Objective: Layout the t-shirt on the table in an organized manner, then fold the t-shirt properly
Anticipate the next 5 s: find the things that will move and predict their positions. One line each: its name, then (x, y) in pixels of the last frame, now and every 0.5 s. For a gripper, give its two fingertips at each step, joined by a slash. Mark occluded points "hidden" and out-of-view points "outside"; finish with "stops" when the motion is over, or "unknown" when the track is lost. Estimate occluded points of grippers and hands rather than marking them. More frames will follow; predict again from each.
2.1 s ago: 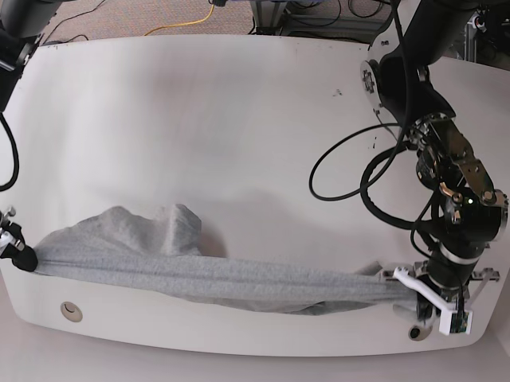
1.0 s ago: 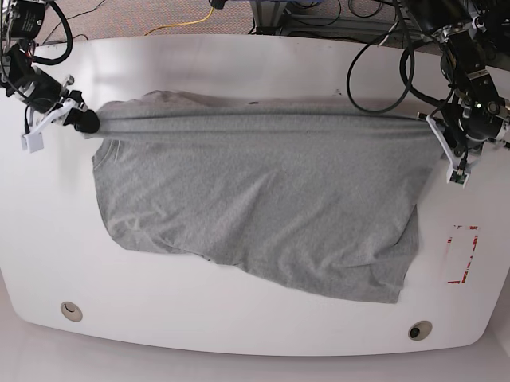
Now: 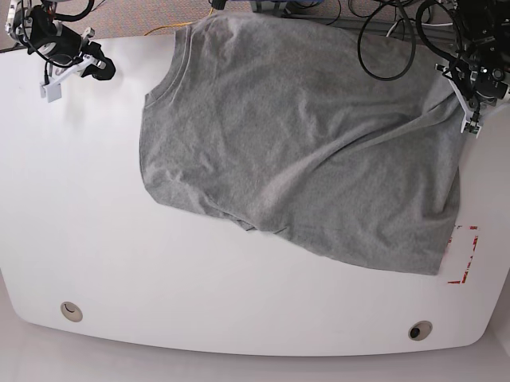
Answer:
grey t-shirt: (309, 134) (309, 134) (309, 134) (309, 135) (309, 135) (309, 135) (309, 135) (308, 135) (296, 138) (279, 143) (273, 146)
robot's left gripper: (472, 96)/(472, 96) (464, 99)/(463, 99) (466, 98)/(466, 98) (471, 101)/(471, 100) (471, 101)/(471, 100) (471, 101)/(471, 100) (471, 101)/(471, 100) (471, 101)/(471, 100) (464, 99)/(463, 98) (432, 121)/(432, 121) (402, 132)/(401, 132)
robot's right gripper: (111, 79)/(111, 79) (121, 105)/(109, 97) (140, 152)/(130, 143) (153, 177)/(142, 167) (147, 180)/(133, 173) (149, 169)/(134, 164) (162, 169)/(148, 164) (165, 171)/(159, 169) (137, 183)/(135, 182) (113, 215)/(111, 214) (108, 233)/(106, 233)

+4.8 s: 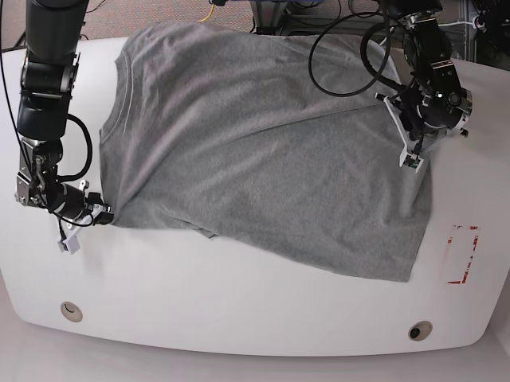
grey t-shirt: (273, 146) (273, 146) (273, 146) (273, 146) (273, 146) (274, 146) (270, 149) (257, 159) (254, 166) (250, 173) (249, 174)
robot's left gripper: (407, 132)/(406, 132) (402, 128)/(401, 128) (410, 113)/(410, 113) (413, 110)/(413, 110) (414, 108)/(413, 107) (417, 109)/(417, 109) (417, 109)/(417, 109) (408, 123)/(407, 123) (404, 126)/(403, 126) stops
robot's right gripper: (111, 223)/(109, 223) (112, 240)/(110, 240) (119, 233)/(100, 233) (105, 202)/(84, 198) (124, 190)/(104, 186) (140, 197)/(120, 193) (129, 197)/(128, 197) (109, 228)/(108, 228) (116, 243)/(107, 244) (109, 237)/(72, 240) (80, 181)/(42, 176)

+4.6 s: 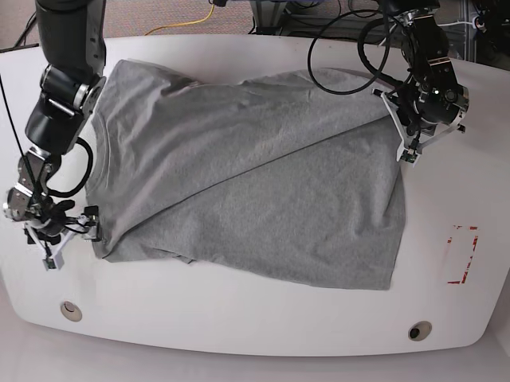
robot's right gripper: (101, 235)/(65, 237) (82, 172)/(44, 167) (104, 123)/(66, 119) (101, 97)/(64, 91) (108, 82)/(71, 75) (117, 76)/(81, 69) (130, 85)/(94, 80) (133, 91)/(101, 84) (139, 84)/(108, 78) stops

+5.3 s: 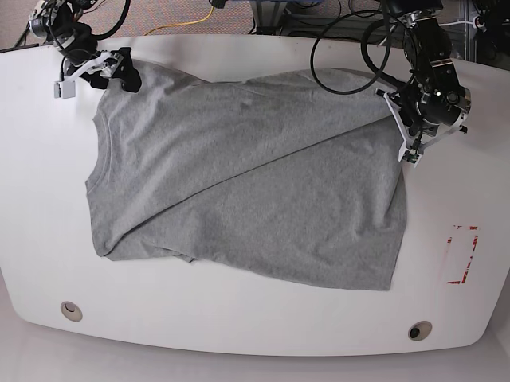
grey t-shirt: (251, 174) (251, 174) (251, 174) (251, 174) (251, 174) (251, 174) (251, 174) (251, 174) (251, 175) (254, 179) (258, 185)
robot's right gripper: (137, 85)/(111, 77) (137, 74)/(103, 70) (135, 68)/(98, 67) (139, 69)/(105, 67) (140, 75)/(111, 71) (149, 77)/(119, 75) (151, 79)/(123, 77) (142, 72)/(133, 71) (134, 77)/(133, 77) (123, 108)/(121, 109) (127, 145)/(126, 145)

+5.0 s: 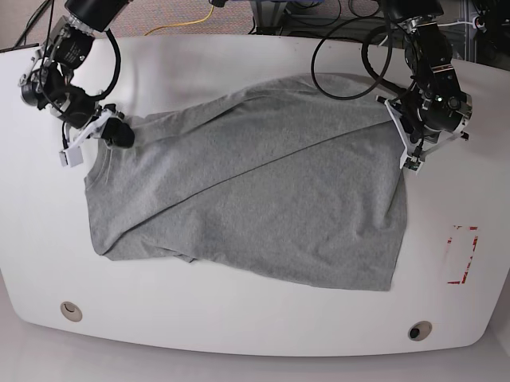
grey t-shirt: (258, 185) (261, 190) (263, 194) (264, 198) (265, 200) stops
robot's right gripper: (127, 145)/(126, 145) (136, 174)/(135, 174) (147, 191)/(146, 190) (149, 206)/(149, 205) (142, 229)/(141, 228) (144, 225)/(143, 225) (163, 226)/(151, 222) (174, 191)/(145, 187) (178, 166)/(153, 162) (181, 175)/(156, 172) (189, 176)/(165, 171)

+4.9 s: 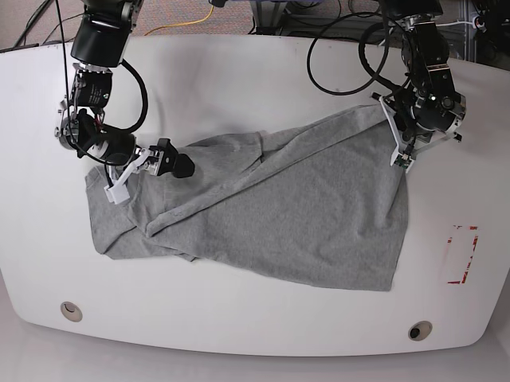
robot's left gripper: (401, 132)/(401, 131) (402, 132)/(401, 131) (401, 132)/(400, 131) (402, 132)/(401, 132) (401, 132)/(401, 132) (404, 133)/(403, 132) (404, 133)/(404, 132) (404, 132)/(403, 132) (404, 132)/(403, 132) (404, 133)/(403, 132) (400, 181)/(399, 180)
robot's right gripper: (188, 176)/(164, 171) (198, 172)/(173, 169) (199, 171)/(182, 169) (192, 171)/(189, 171) (188, 172)/(188, 172) (193, 171)/(184, 171) (196, 171)/(181, 167) (200, 172)/(185, 167) (217, 170)/(202, 168) (202, 172)/(201, 172) (158, 192)/(157, 192)

